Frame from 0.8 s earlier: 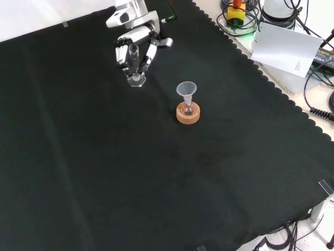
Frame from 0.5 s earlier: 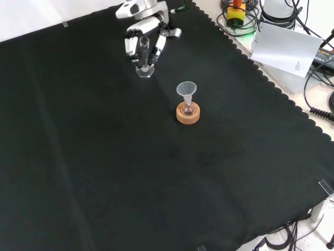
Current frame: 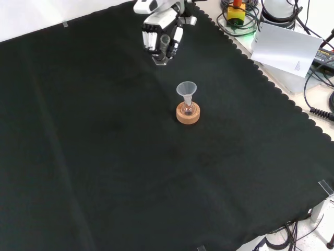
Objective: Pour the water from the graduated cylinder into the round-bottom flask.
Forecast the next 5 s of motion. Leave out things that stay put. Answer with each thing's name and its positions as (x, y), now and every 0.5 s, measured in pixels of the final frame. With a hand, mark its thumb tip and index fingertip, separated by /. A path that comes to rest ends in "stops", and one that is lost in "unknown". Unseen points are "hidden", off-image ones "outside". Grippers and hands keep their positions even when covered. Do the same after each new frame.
clear graduated cylinder: (163, 50) (169, 53) (174, 55) (177, 59) (178, 61) (178, 62) (177, 61) (176, 60) (175, 58) stops
white five-fingered robot hand: (169, 56)/(157, 54) (176, 57)/(164, 61) (182, 59)/(170, 66) (184, 62)/(173, 71) (186, 64)/(174, 74) (186, 65)/(175, 75) (184, 64)/(173, 74) (183, 63)/(170, 73) (182, 62)/(169, 72) stops

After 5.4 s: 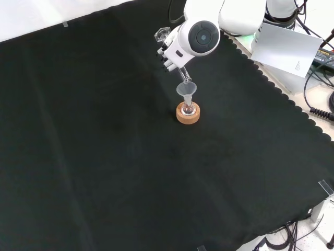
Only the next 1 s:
clear graduated cylinder: (174, 56) (173, 57) (165, 49)
white five-fingered robot hand: (181, 60)/(168, 71) (181, 61)/(167, 70) (173, 53)/(160, 59)

